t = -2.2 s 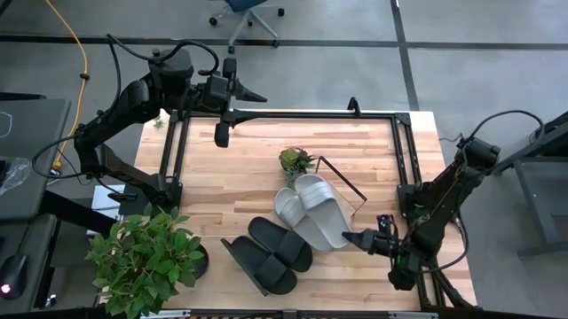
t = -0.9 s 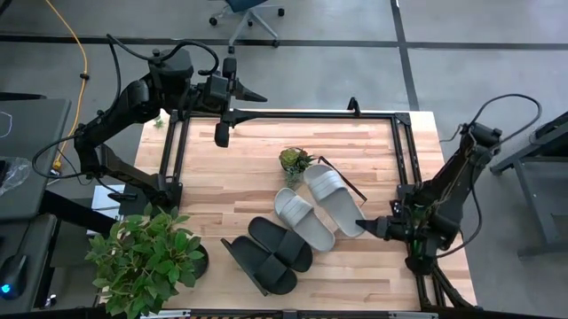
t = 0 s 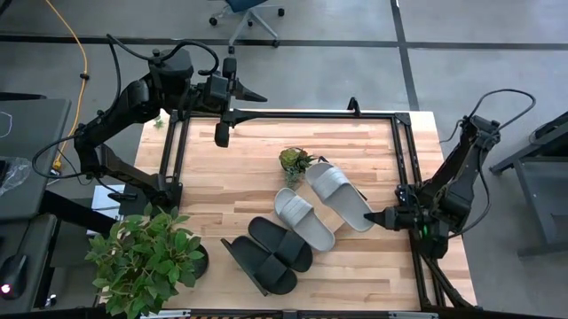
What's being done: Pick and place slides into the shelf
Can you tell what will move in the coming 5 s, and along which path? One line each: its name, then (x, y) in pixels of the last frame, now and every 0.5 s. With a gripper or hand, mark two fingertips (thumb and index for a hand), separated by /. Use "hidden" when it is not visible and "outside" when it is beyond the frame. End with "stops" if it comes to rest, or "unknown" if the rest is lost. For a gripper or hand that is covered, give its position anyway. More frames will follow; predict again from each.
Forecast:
white slide sandal: (340, 197) (338, 204) (334, 205) (333, 203) stops
robot's right gripper: (365, 216)/(365, 216) (364, 222)/(365, 222) (357, 224)/(358, 224) (356, 222)/(356, 222) (351, 220)/(352, 220) (348, 218)/(349, 218) (348, 219)/(348, 219) (346, 219)/(349, 221) (344, 218)/(347, 220) (346, 217)/(351, 219) (348, 218)/(353, 220)

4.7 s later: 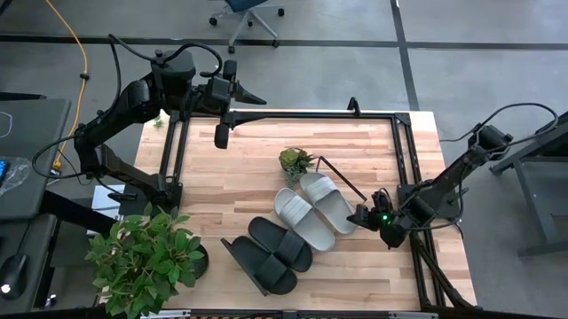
robot's left gripper: (266, 105)/(265, 116) (266, 106)/(264, 118) (266, 106)/(264, 118) (264, 127)/(260, 138) (286, 157)/(283, 165) (298, 169)/(297, 176) (287, 170)/(287, 177) (282, 177)/(282, 185) (295, 179)/(296, 185) (300, 187)/(301, 192) (303, 190)/(304, 196)
robot's right gripper: (346, 219)/(351, 222) (350, 216)/(356, 218) (354, 219)/(360, 221) (365, 220)/(370, 220) (361, 198)/(365, 195) (366, 182)/(370, 178) (378, 170)/(380, 165) (384, 163)/(386, 158) (385, 161)/(387, 156) (383, 162)/(385, 157) (380, 166)/(382, 161)

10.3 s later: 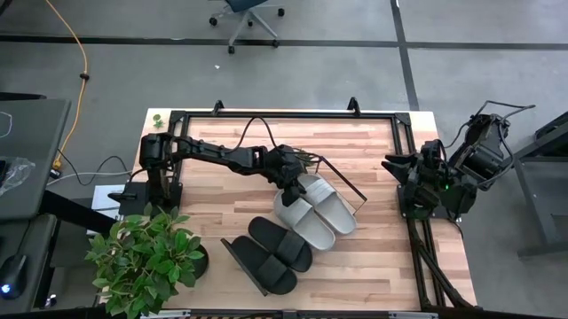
robot's left gripper: (304, 190)/(304, 190) (305, 187)/(305, 187) (303, 190)/(303, 191) (302, 189)/(303, 193) (299, 185)/(301, 192) (299, 174)/(300, 181) (296, 163)/(296, 169) (276, 158)/(276, 158) (237, 148)/(237, 148) (208, 149)/(208, 149) (191, 156)/(191, 156)
robot's right gripper: (381, 163)/(384, 157) (382, 161)/(386, 156) (384, 159)/(387, 154) (384, 159)/(387, 154) (384, 160)/(387, 154) (384, 159)/(387, 154) (391, 150)/(393, 145) (404, 128)/(404, 125) (416, 113)/(416, 112) (401, 113)/(401, 113) (395, 108)/(395, 108)

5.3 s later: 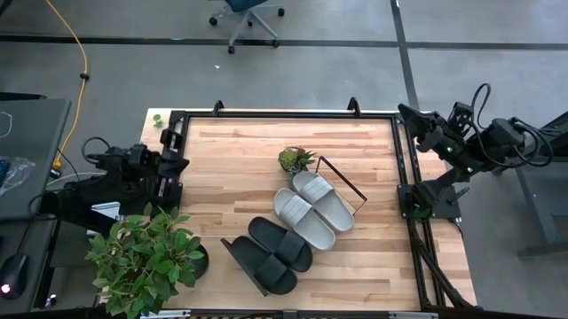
robot's left gripper: (190, 161)/(190, 161) (192, 170)/(192, 170) (199, 178)/(199, 178) (212, 190)/(212, 190) (221, 195)/(221, 195) (225, 193)/(225, 193) stops
robot's right gripper: (397, 106)/(397, 106) (398, 105)/(398, 105) (398, 105)/(398, 105) (398, 105)/(398, 105) (404, 102)/(404, 102) (405, 103)/(405, 103) (432, 99)/(432, 99) (417, 138)/(417, 138) (402, 162)/(402, 162) (389, 157)/(389, 157) (372, 166)/(372, 166)

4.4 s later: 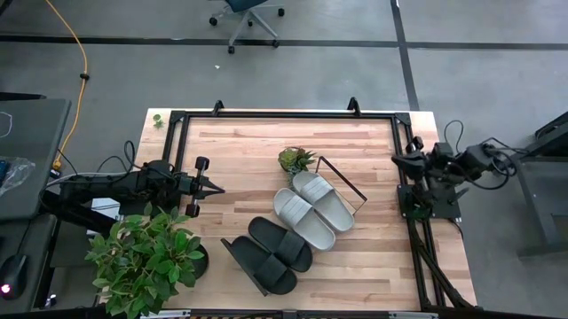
human hand: outside outside outside outside outside outside outside outside (0, 263)/(3, 245) (0, 279)/(3, 258) (0, 284)/(5, 262)
robot's right gripper: (391, 159)/(391, 159) (374, 165)/(374, 165) (368, 165)/(368, 165) (359, 169)/(359, 169) stops

